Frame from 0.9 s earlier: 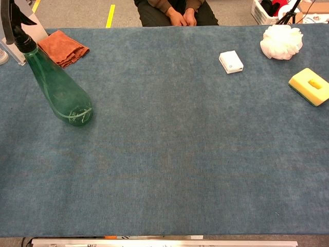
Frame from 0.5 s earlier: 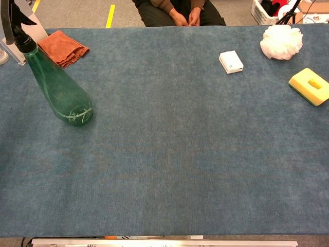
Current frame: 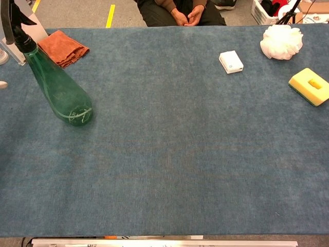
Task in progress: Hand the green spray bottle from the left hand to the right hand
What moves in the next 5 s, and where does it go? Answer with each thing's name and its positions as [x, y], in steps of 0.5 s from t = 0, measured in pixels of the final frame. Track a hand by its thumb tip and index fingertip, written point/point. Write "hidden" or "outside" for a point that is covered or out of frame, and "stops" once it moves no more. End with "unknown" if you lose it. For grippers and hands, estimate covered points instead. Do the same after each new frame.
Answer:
green spray bottle: [51, 74] [51, 74] [51, 74] [51, 74] [51, 74] [52, 74] [54, 74] [65, 68] [89, 63] [110, 63] [122, 64]
left robot hand: [7, 85]/[0, 44] [23, 67]/[25, 25] [35, 75]/[39, 29] [47, 89]/[51, 43] [56, 100]/[61, 56] [65, 106]/[69, 65] [72, 106]/[76, 73] [82, 98]/[88, 72] [104, 93]/[107, 64] [123, 94]/[124, 64] [133, 94]/[135, 66]
right robot hand: outside outside outside outside outside outside outside [286, 45]/[306, 0] [235, 44]/[250, 0] [173, 43]/[187, 0] [130, 38]/[144, 0]
human hand on the left: [188, 23]/[186, 27] [188, 23]/[186, 28] [190, 24]/[188, 28] [192, 25]/[189, 29] [191, 24]/[188, 29] [185, 24]/[183, 29] [179, 24]/[179, 28] [179, 23]/[179, 27] [186, 24]/[182, 28] stops
human hand on the right: [189, 16]/[187, 25] [188, 22]/[192, 27] [192, 24]/[195, 28] [192, 22]/[196, 28] [192, 23]/[196, 28] [188, 24]/[191, 29] [183, 21]/[185, 28] [183, 19]/[184, 27] [188, 23]/[191, 28] [189, 23]/[192, 28] outside

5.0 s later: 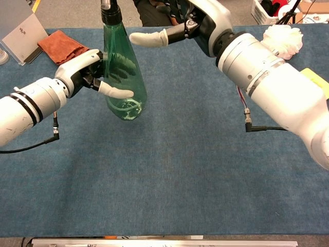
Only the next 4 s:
green spray bottle: [122, 64] [125, 65] [127, 65] [125, 62] [124, 60] [126, 60] [141, 58] [164, 52] [168, 50]
left robot hand: [133, 94]/[135, 66] [135, 95]/[137, 67] [138, 95]/[139, 68] [137, 92]/[138, 65] [136, 90]/[137, 63] [136, 91]/[136, 58] [130, 92]/[130, 48] [115, 88]/[118, 41] [103, 88]/[106, 39]
right robot hand: [130, 38]/[144, 0] [107, 32]/[124, 0] [94, 31]/[107, 0] [95, 20]/[101, 0] [96, 12]/[99, 0] [101, 8]/[104, 0] [116, 4]/[114, 0] [142, 1]/[132, 0] [159, 0]/[149, 0]

